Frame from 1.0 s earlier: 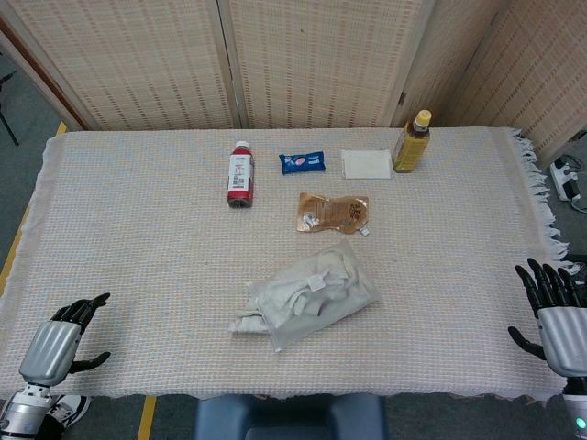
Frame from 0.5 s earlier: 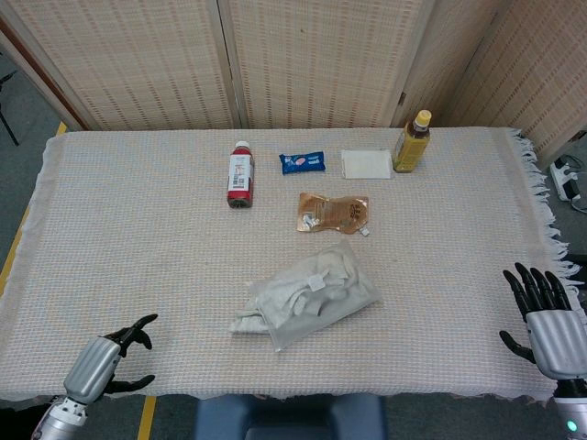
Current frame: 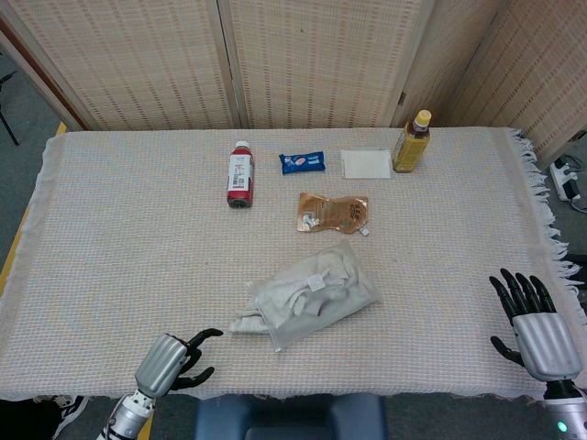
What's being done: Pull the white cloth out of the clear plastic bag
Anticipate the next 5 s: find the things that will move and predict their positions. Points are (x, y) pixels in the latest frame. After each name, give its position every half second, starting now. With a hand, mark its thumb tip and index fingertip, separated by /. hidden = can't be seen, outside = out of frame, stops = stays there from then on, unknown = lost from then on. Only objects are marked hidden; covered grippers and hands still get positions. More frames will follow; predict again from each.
white cloth: (301, 293) (301, 293) (301, 293) (301, 293) (301, 293) (301, 293) (300, 293) (298, 293) (297, 293) (296, 291) (286, 291)
clear plastic bag: (315, 294) (315, 294) (315, 294) (315, 294) (315, 294) (315, 294) (314, 294) (311, 294) (309, 294) (308, 292) (326, 287)
left robot hand: (214, 368)/(223, 333) (248, 357)/(257, 335) (254, 340)/(263, 319) (252, 328)/(256, 321) (257, 335)/(260, 328) (255, 334)/(259, 327) (251, 332)/(255, 324) (249, 328)/(252, 322) (246, 325)/(250, 319) (243, 322)/(247, 316) (222, 310)/(225, 304)
right robot hand: (492, 337)/(490, 277) (491, 338)/(490, 277) (493, 339)/(493, 278) (491, 342)/(487, 280) (463, 342)/(458, 286) (412, 320)/(414, 302) (384, 307)/(389, 295) (371, 305)/(375, 293) (368, 306)/(370, 293) (368, 300)/(369, 294) (388, 296)/(389, 291)

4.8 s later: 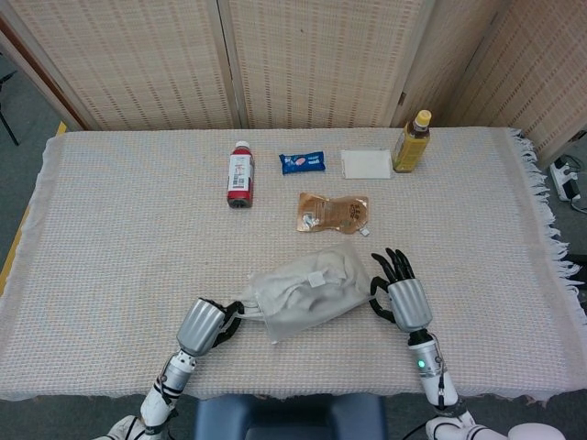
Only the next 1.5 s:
white cloth: (297, 290) (268, 292) (245, 295) (240, 296)
clear plastic bag: (311, 291) (348, 281) (382, 278) (392, 281)
left robot hand: (238, 318)/(242, 313) (196, 297)/(200, 291) (178, 298)/(184, 275) (154, 325)/(161, 272)
right robot hand: (371, 300)/(372, 294) (412, 291)/(414, 285) (446, 292)/(448, 286) (477, 311)/(484, 260)

